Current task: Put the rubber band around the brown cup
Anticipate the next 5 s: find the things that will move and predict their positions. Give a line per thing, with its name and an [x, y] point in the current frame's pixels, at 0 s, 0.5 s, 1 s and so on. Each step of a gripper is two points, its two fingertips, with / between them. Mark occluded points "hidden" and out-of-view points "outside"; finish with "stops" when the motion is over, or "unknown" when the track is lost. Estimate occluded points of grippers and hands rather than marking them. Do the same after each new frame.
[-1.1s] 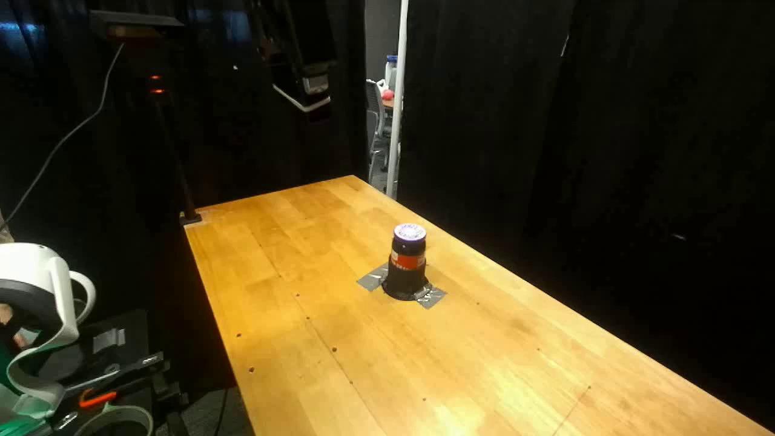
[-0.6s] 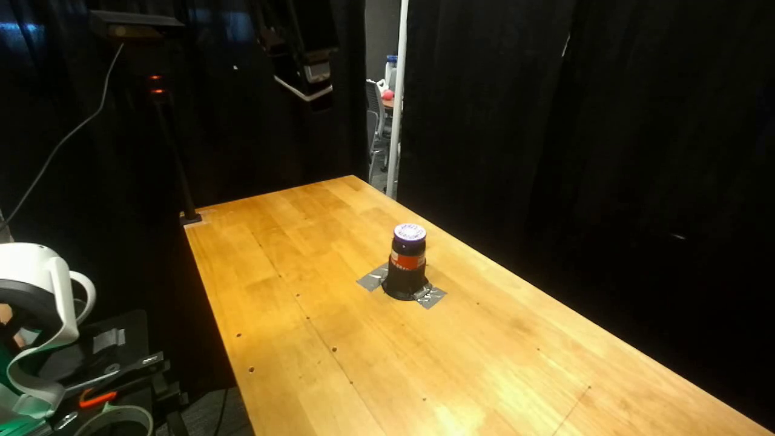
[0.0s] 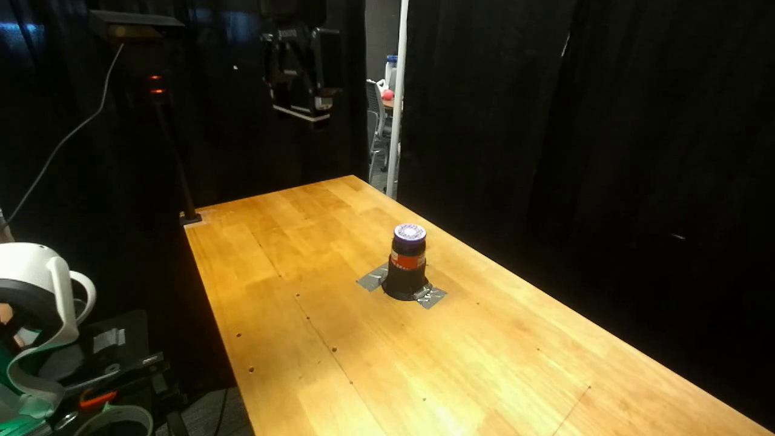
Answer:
rubber band: [302, 113] [358, 158] [398, 197] [416, 215] [417, 228] [419, 237] [424, 239] [416, 245] [403, 246] [404, 259] [408, 254]
gripper: [323, 129]/[288, 120] [379, 171]/[345, 162] [417, 213]/[387, 201] [431, 227]/[402, 213] [431, 240]/[403, 225] [432, 250]/[404, 233] [439, 251]/[412, 234] [430, 257]/[404, 238] [415, 261]/[390, 240] [405, 276]/[390, 261] [409, 262]/[408, 260]

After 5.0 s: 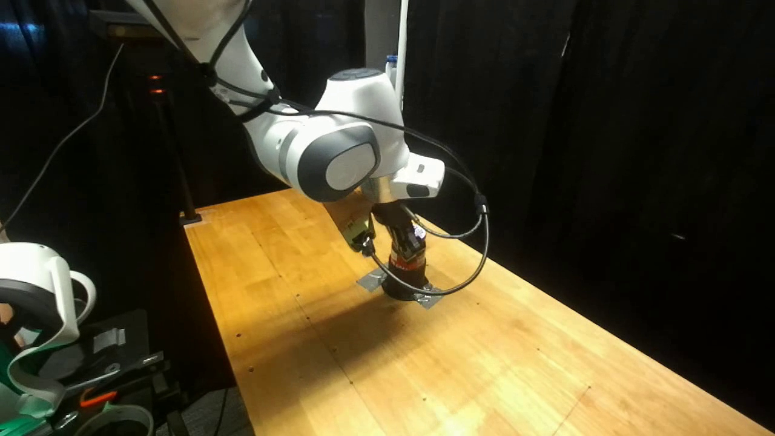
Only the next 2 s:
gripper: [409, 262]/[408, 260] [414, 243]/[412, 240] [400, 246]/[398, 244] [403, 238]/[401, 235] [402, 250]/[388, 238]

